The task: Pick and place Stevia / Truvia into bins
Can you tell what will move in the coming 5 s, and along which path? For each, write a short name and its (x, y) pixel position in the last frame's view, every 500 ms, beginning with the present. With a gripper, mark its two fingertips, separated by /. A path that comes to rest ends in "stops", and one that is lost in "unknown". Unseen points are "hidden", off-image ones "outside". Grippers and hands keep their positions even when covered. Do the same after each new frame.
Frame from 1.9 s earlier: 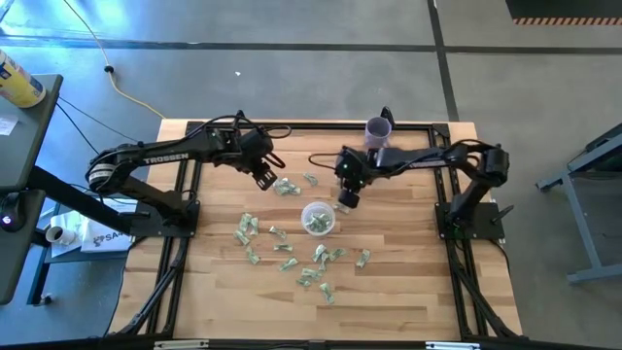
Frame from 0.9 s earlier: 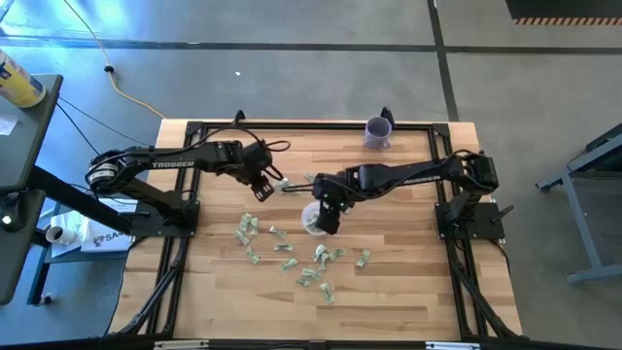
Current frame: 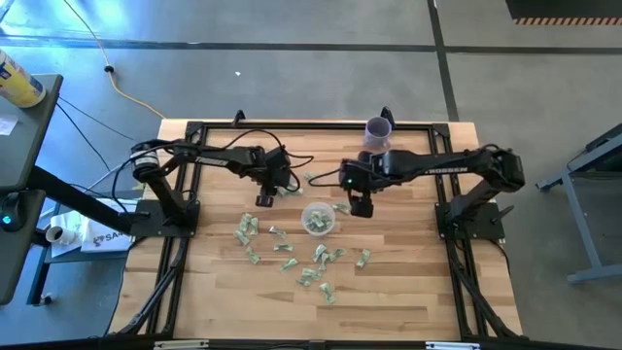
green sweetener packet 2: (281, 189) (283, 186) (285, 184) hidden (316, 220) stops
robot's left gripper: (279, 183)/(277, 191) (273, 189)/(273, 191) (294, 186)/(294, 186) (312, 216)/(312, 217) (314, 214)/(313, 218) (292, 198)/(292, 205) (266, 189)/(267, 193) (264, 188)/(266, 191) (263, 186)/(265, 190) stops
robot's right gripper: (354, 198)/(357, 181) (352, 197)/(354, 181) (351, 193)/(355, 177) (354, 186)/(360, 171) (358, 209)/(363, 194) (337, 199)/(343, 184) (342, 210)/(346, 196) (341, 215)/(344, 201) (346, 208)/(346, 205) (348, 200)/(349, 200) (322, 216)/(323, 215)

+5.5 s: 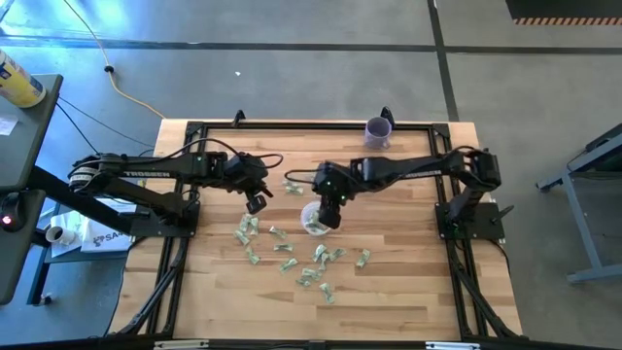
robot's left gripper: (265, 184)/(266, 187) (265, 183)/(267, 186) (267, 182)/(268, 185) (266, 193)/(267, 196) (244, 182)/(246, 185) (242, 177)/(244, 180) stops
robot's right gripper: (319, 215)/(321, 207) (319, 219)/(319, 216) (309, 204)/(309, 201) (315, 181)/(320, 173) (313, 179)/(319, 168) (306, 180)/(312, 170) stops

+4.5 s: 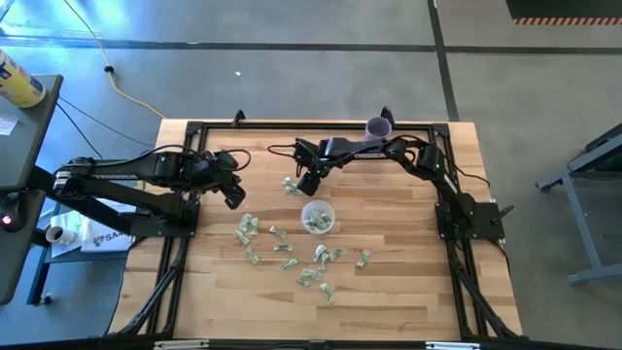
robot's right gripper: (310, 180)/(315, 173) (310, 180)/(315, 173) (309, 180)/(314, 173) (309, 180)/(314, 173) (308, 180)/(313, 172) (308, 180)/(313, 172) (309, 180)/(315, 173) (310, 179)/(315, 174) (311, 178)/(312, 178) (297, 178)/(297, 178) (315, 211)/(315, 211)

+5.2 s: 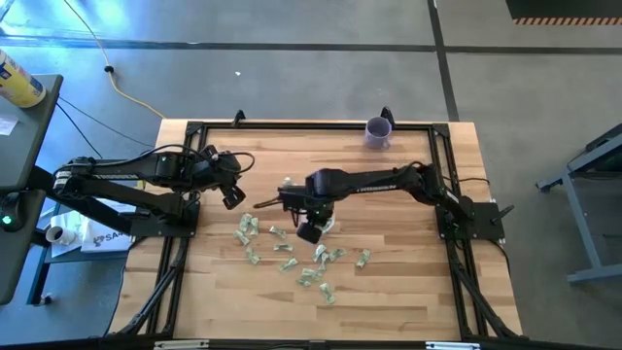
green sweetener packet 5: (363, 259) (363, 259) hidden hidden hidden hidden hidden hidden hidden hidden (320, 215)
robot's left gripper: (240, 173)/(241, 176) (242, 179)/(244, 182) (245, 178)/(247, 182) (245, 180)/(247, 183) (246, 182)/(247, 185) (245, 181)/(247, 184) (245, 180)/(247, 183) (240, 181)/(241, 184) (247, 169)/(249, 172) (270, 168)/(271, 171) (288, 171)/(288, 180)
robot's right gripper: (321, 218)/(321, 218) (321, 223)/(325, 207) (353, 262)/(353, 244) (365, 270)/(362, 253) (367, 264)/(363, 249) (365, 263)/(364, 260) (347, 241)/(347, 241) (318, 214)/(318, 212) (317, 214)/(320, 206) (315, 212)/(315, 203) (336, 208)/(339, 196)

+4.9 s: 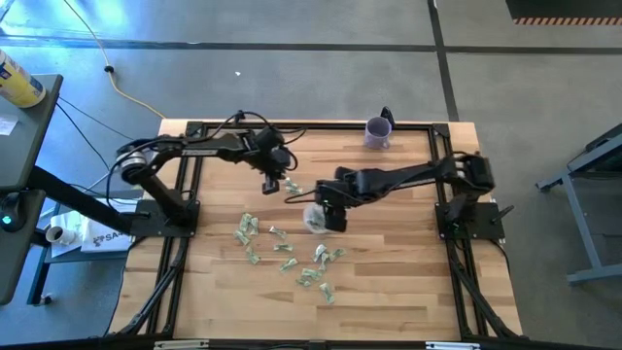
green sweetener packet 6: (290, 184) (290, 184) (290, 184) (290, 184) (295, 178) (310, 185) (322, 202) hidden hidden (322, 205) (322, 205)
robot's left gripper: (285, 172)/(285, 179) (290, 171)/(289, 184) (291, 175)/(290, 185) (291, 178)/(290, 184) (293, 178)/(293, 178) (313, 189)/(313, 189) (321, 214)/(321, 216) (325, 213)/(324, 215) (326, 192)/(323, 202) (294, 173)/(294, 180) (297, 181)/(296, 195)
robot's right gripper: (330, 209)/(333, 197) (337, 205)/(342, 191) (335, 193)/(340, 179) (340, 192)/(347, 178) (352, 200)/(358, 187) (365, 217)/(373, 208) (366, 222)/(376, 215) (365, 221)/(375, 213) (364, 215)/(374, 207) (364, 212)/(373, 203) (360, 206)/(369, 197)

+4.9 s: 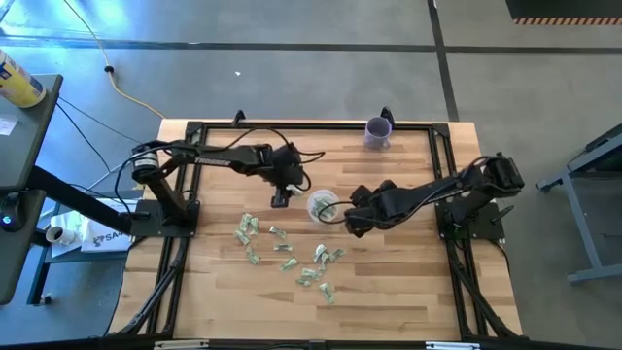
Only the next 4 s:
green sweetener packet 7: (294, 191) hidden hidden hidden (322, 204) stops
robot's left gripper: (296, 181)/(294, 195) (298, 189)/(297, 200) (296, 193)/(296, 193) (302, 181)/(302, 181) (323, 206)/(323, 207) (327, 205)/(326, 208) (321, 180)/(321, 194) (275, 181)/(276, 190) (264, 212)/(261, 225)
robot's right gripper: (361, 208)/(370, 198) (360, 205)/(369, 196) (360, 204)/(369, 194) (361, 201)/(369, 192) (378, 180)/(389, 172) (380, 181)/(390, 172) (381, 173)/(391, 162) (379, 179)/(387, 169) (375, 184)/(382, 173)

